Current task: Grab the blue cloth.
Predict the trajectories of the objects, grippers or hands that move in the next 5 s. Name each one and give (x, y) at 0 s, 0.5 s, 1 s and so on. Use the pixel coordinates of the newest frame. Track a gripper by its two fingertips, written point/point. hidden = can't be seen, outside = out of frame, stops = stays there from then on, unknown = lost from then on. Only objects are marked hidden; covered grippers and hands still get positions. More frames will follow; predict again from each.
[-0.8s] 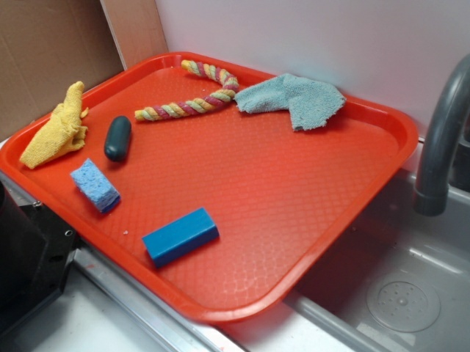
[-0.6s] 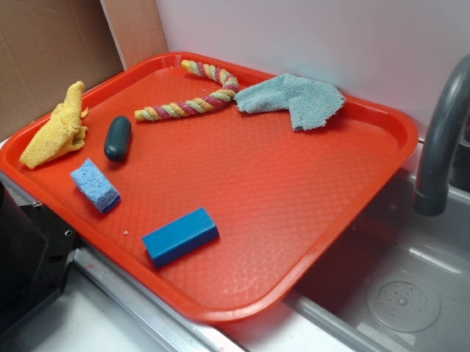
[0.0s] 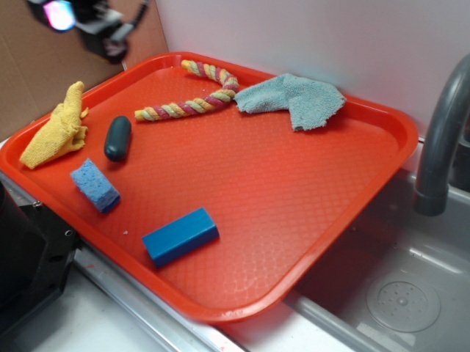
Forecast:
robot's right gripper: (83, 35)/(124, 60) (169, 50)/(206, 76) (192, 50)/(229, 77) (268, 82)/(305, 114) (283, 100)/(321, 128) (280, 96)/(315, 116) (259, 101)/(274, 112) (208, 60)/(219, 64) (218, 49)/(238, 61) (246, 60)/(280, 82) (279, 80)/(308, 101)

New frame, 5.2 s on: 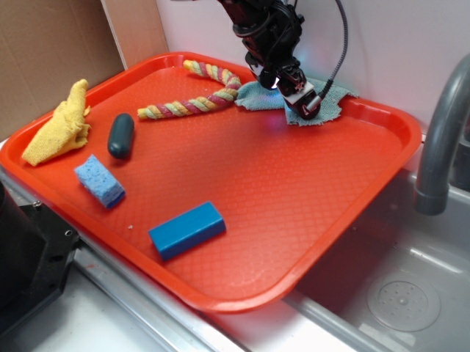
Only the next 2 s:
light blue cloth: (296, 98) (293, 100) (286, 103) (256, 71) (169, 12)
robot's right gripper: (281, 82)/(308, 103) (278, 89)/(293, 102) (273, 98)/(281, 105) (243, 68)/(252, 73) (157, 12)/(173, 14)

